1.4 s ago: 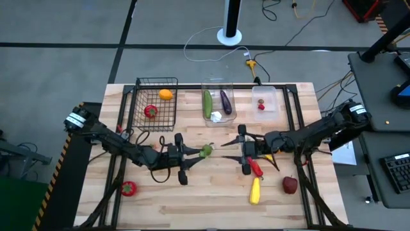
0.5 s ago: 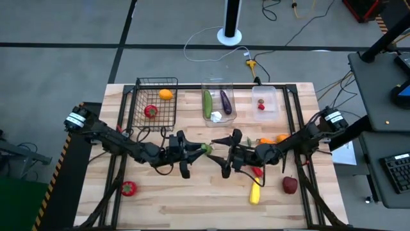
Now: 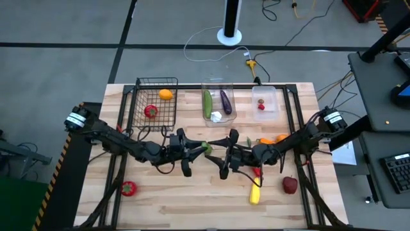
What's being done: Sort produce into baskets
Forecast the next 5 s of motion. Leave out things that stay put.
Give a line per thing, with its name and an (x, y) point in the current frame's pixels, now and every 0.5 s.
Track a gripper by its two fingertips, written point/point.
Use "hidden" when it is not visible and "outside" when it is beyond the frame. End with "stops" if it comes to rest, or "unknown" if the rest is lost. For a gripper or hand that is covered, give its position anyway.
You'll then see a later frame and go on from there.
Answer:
robot's left gripper: (206, 144)/(207, 148) (206, 145)/(207, 149) (206, 145)/(207, 149) (206, 145)/(207, 150) (206, 145)/(207, 150) (206, 145)/(207, 150) (206, 146)/(207, 151) (206, 145)/(207, 151) (199, 139)/(202, 150) (193, 139)/(198, 149) (193, 139)/(198, 149)
robot's right gripper: (205, 154)/(208, 142) (205, 151)/(208, 140) (205, 152)/(207, 141) (205, 152)/(207, 141) (205, 151)/(207, 142) (205, 151)/(207, 142) (203, 153)/(205, 144) (204, 150)/(205, 145) (212, 132)/(214, 127) (249, 108)/(252, 104) (264, 103)/(267, 101)

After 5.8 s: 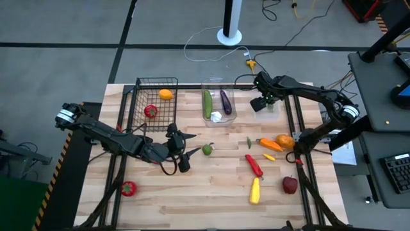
green lime: (207, 150) (207, 150) (207, 150) (207, 150) (207, 150) (207, 150) (207, 150) (207, 150) (207, 150) (203, 147) (182, 126)
robot's left gripper: (197, 136)/(201, 147) (195, 139)/(199, 149) (192, 152)/(194, 163) (181, 159)/(183, 168) (192, 151)/(194, 161) (202, 148)/(206, 161) (205, 144)/(209, 157) (207, 146)/(211, 157) (207, 146)/(210, 157) (206, 148)/(208, 157) (176, 114)/(181, 122)
robot's right gripper: (261, 104)/(267, 100) (254, 105)/(260, 102) (242, 117)/(246, 111) (238, 133)/(240, 126) (236, 145)/(238, 138) (236, 145)/(240, 136) stops

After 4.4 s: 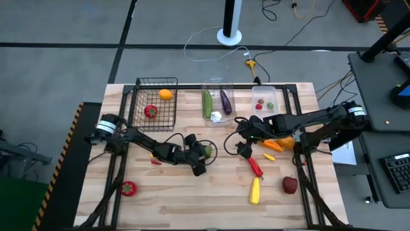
green lime: (207, 151) (186, 130) (165, 109) hidden hidden hidden hidden (170, 102) stops
robot's left gripper: (207, 148)/(210, 156) (186, 125)/(189, 134) (161, 104)/(166, 110) (159, 99)/(164, 105) (159, 104)/(163, 110) (155, 98)/(162, 107) (166, 105)/(173, 115) (171, 119)/(179, 131) (170, 115)/(179, 126) stops
robot's right gripper: (236, 145)/(241, 134) (236, 145)/(240, 134) (236, 145)/(240, 134) (236, 145)/(240, 134) (236, 145)/(240, 134) (236, 145)/(240, 134) (236, 145)/(242, 135) (245, 145)/(254, 137) (244, 148)/(251, 139) (245, 146)/(251, 138) (246, 144)/(252, 137)

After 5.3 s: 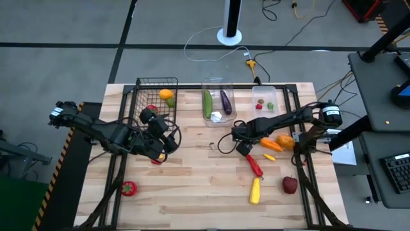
robot's left gripper: (170, 115)/(179, 126) (170, 115)/(179, 126) (170, 115)/(179, 126) (170, 115)/(179, 126) (170, 114)/(178, 126) (169, 109)/(178, 121) (169, 105)/(177, 116) (170, 107)/(179, 118) (180, 119)/(187, 130) (192, 140)/(195, 154) (198, 146)/(200, 160)
robot's right gripper: (246, 144)/(251, 138) (246, 144)/(249, 141) (242, 141)/(242, 140) (223, 122)/(224, 121) (246, 95)/(247, 94) (261, 98)/(262, 97) (259, 100)/(262, 98) (255, 99)/(260, 95) (246, 119)/(249, 114) (261, 144)/(264, 136) (262, 148)/(266, 139)

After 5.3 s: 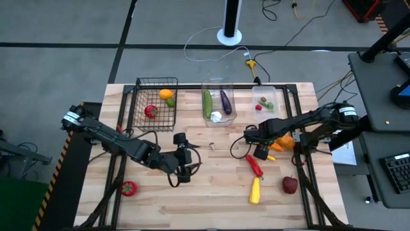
long orange pepper: (270, 144) (270, 144) (266, 143) (246, 132) (225, 113) (218, 100) stops
robot's left gripper: (200, 147)/(202, 162) (201, 147)/(203, 161) (200, 145)/(203, 159) (198, 141)/(202, 155) (177, 130)/(182, 142) (169, 127)/(175, 139) (169, 127)/(175, 139) (169, 127)/(175, 139) (171, 129)/(178, 140) (181, 135)/(186, 148) (192, 141)/(196, 154)
robot's right gripper: (262, 148)/(265, 139) (260, 148)/(262, 140) (258, 144)/(259, 140) (234, 132)/(236, 128) (212, 107)/(214, 102) (210, 90)/(214, 87) (212, 94)/(216, 90) (211, 95)/(216, 91) (215, 96)/(220, 90) (229, 134)/(231, 126) (239, 151)/(241, 144)

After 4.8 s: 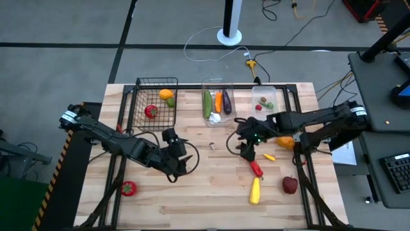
small mushroom: (212, 146) (212, 146) (212, 146) (212, 146) (213, 146) (213, 144) (211, 140) (211, 144) (212, 156) stops
robot's left gripper: (188, 141)/(192, 154) (201, 145)/(204, 159) (211, 142)/(215, 153) (213, 141)/(216, 150) (214, 144)/(215, 147) (215, 145)/(216, 147) (216, 141)/(217, 143) (210, 136)/(210, 138) (213, 155)/(213, 157) stops
robot's right gripper: (237, 148)/(239, 140) (240, 152)/(241, 144) (239, 151)/(240, 143) (239, 151)/(241, 143) (239, 151)/(240, 143) (239, 150)/(241, 142) (229, 155)/(229, 146) (223, 154)/(224, 145) (215, 170)/(214, 163) (212, 169)/(211, 164) (210, 164)/(210, 161)

